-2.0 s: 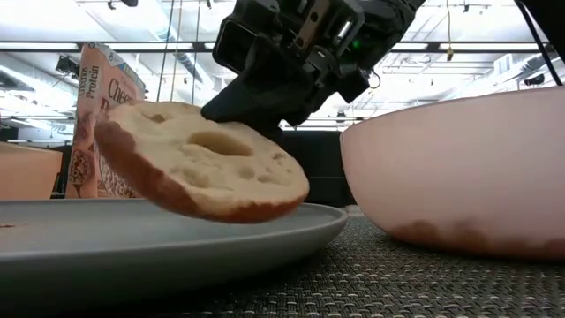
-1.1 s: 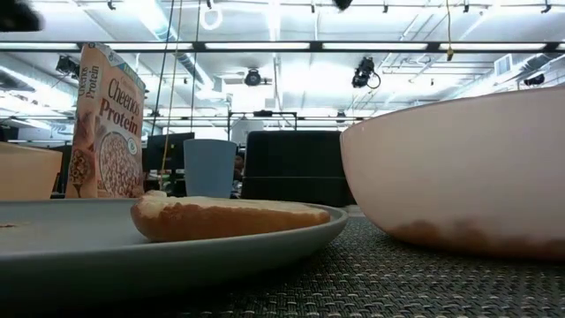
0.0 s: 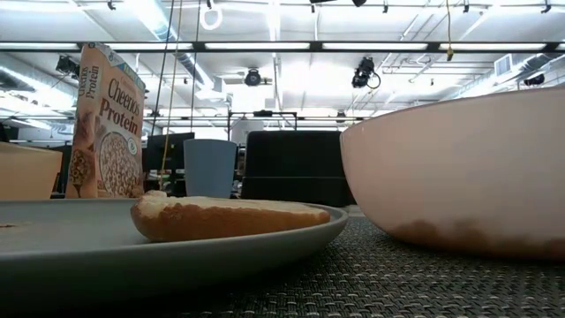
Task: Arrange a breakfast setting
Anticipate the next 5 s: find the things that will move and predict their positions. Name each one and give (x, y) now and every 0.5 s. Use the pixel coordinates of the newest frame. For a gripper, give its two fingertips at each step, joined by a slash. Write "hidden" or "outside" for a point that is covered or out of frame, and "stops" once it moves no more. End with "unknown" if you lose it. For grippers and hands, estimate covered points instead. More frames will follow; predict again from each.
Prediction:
red-yellow apple: hidden hidden hidden hidden hidden (83, 94) (90, 130) (73, 152) (55, 156) (42, 156) (35, 157)
robot's left gripper: outside outside outside outside outside (72, 28)/(68, 25) (75, 55)/(70, 52) (21, 102)/(14, 99) (18, 88)/(11, 85) (40, 76)/(34, 73) (41, 77)/(32, 73)
robot's right gripper: outside (319, 6)/(316, 20) (318, 4)/(315, 18) (317, 3)/(314, 17) (318, 4)/(316, 18) (318, 4)/(316, 18) (319, 5)/(317, 20) (323, 8)/(320, 23) stops

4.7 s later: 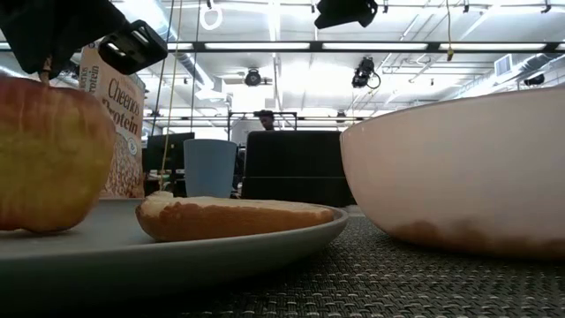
pale pink cereal bowl: (496, 172) (496, 172) (496, 172) (496, 172) (496, 172) (482, 172) (476, 171) stops
robot's left gripper: (38, 76)/(32, 72) (60, 85)/(36, 73) (116, 68)/(73, 41) (188, 78)/(161, 69) (191, 32)/(176, 25) (185, 4)/outside outside outside (177, 7)/outside (178, 19)/(169, 13) (174, 38)/(166, 33)
robot's right gripper: (324, 9)/(321, 24) (326, 9)/(322, 24) (345, 25)/(341, 39) (503, 120)/(485, 128) outside/(550, 174) outside/(554, 198) outside (468, 94)/(460, 94) (388, 78)/(388, 76) (378, 108)/(377, 105) (378, 117)/(378, 116)

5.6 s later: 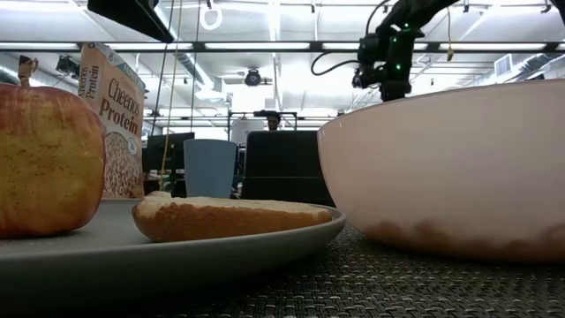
robot's right gripper: (388, 124)/(387, 124) (388, 132)/(387, 132) (392, 132)/(391, 132) (392, 131)/(392, 130) (392, 125)/(392, 124) (398, 104)/(398, 104) (408, 68)/(408, 68) (412, 37)/(412, 37) (423, 50)/(423, 51) (465, 105)/(465, 106) (495, 130)/(494, 132)

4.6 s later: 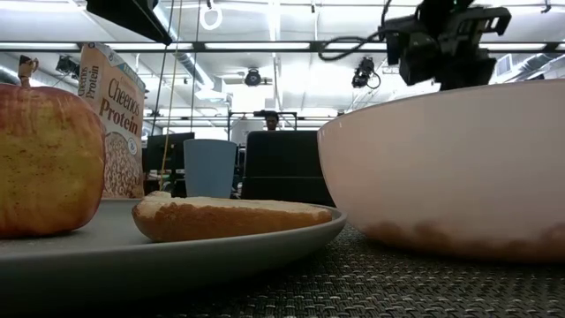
robot's left gripper: (170, 43)/(162, 40) (170, 44)/(161, 41) (168, 46)/(159, 43) (168, 46)/(158, 43) (167, 47)/(158, 43) (167, 47)/(158, 43) (181, 18)/(169, 9) (164, 49)/(155, 41) (157, 62)/(150, 54) (153, 69)/(147, 62) (153, 86)/(151, 82)
robot's right gripper: (472, 110)/(472, 112) (498, 139)/(497, 141) (508, 153)/(507, 155) (520, 183)/(519, 186) (508, 190)/(505, 199) (483, 164)/(478, 179) (398, 128)/(392, 136) (381, 85)/(378, 90) (395, 81)/(394, 84) (410, 92)/(409, 94) (412, 99)/(412, 100)

